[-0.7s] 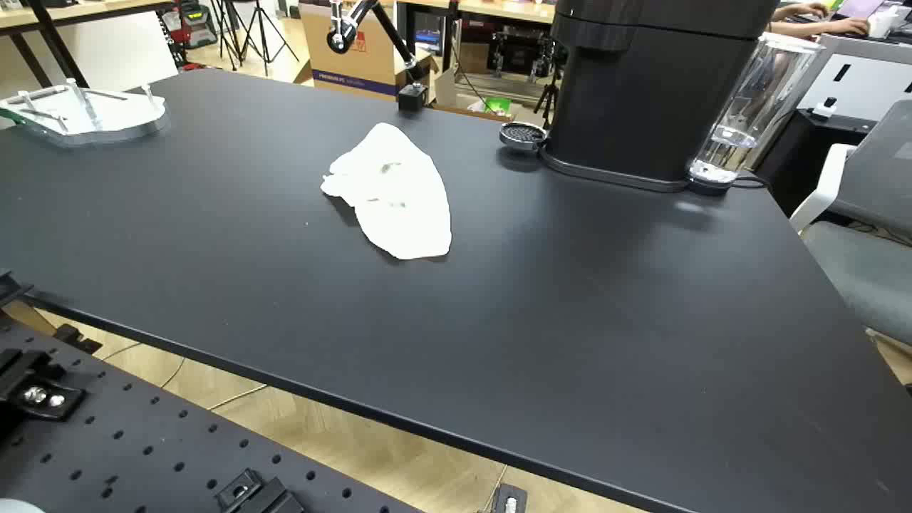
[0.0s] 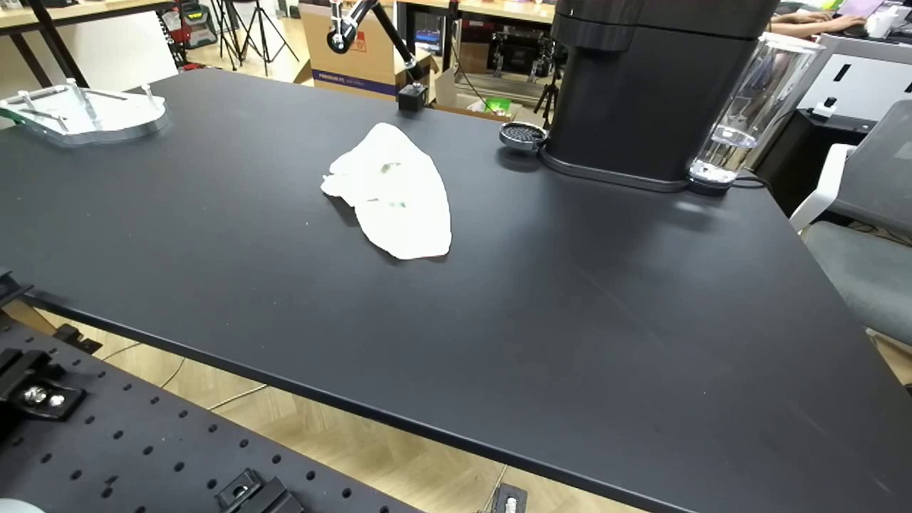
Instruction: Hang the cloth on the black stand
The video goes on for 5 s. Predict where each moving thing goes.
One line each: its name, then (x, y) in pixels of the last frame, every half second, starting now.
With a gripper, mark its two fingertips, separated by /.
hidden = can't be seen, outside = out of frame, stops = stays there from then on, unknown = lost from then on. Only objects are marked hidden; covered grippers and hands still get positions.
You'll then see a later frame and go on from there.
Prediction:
white cloth with green pattern: (395, 191) (395, 191) (395, 191) (395, 191) (395, 191) (395, 191) (396, 192) (394, 188) (390, 180) (413, 117) (392, 31)
black two-finger gripper: outside outside outside (355, 92)/(442, 92) (401, 157)/(477, 159) (415, 183)/(475, 184) (423, 186)/(454, 187) (424, 171)/(440, 172) (421, 144)/(430, 145) outside outside

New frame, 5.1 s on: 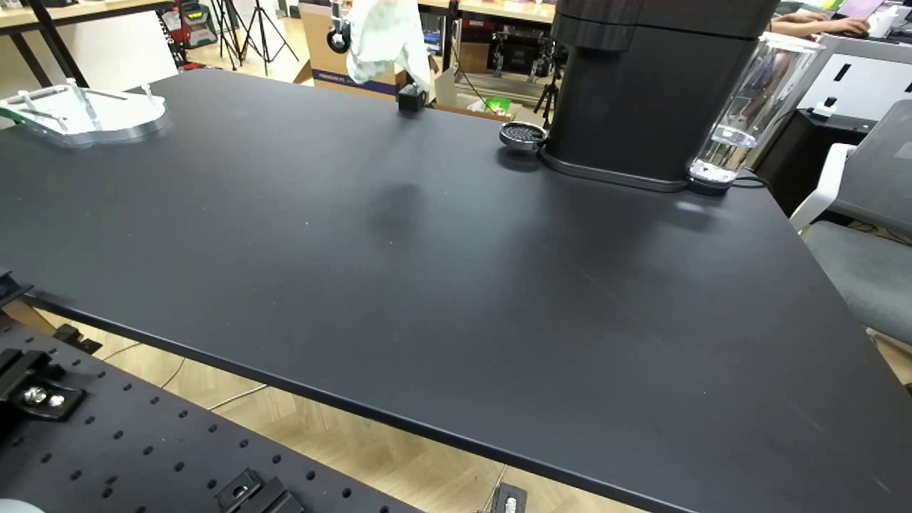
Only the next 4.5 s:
white cloth with green pattern: (388, 20) (377, 5) (345, 14) (326, 57) (333, 48) (342, 35) (348, 34) (351, 43) (351, 38) (351, 45)

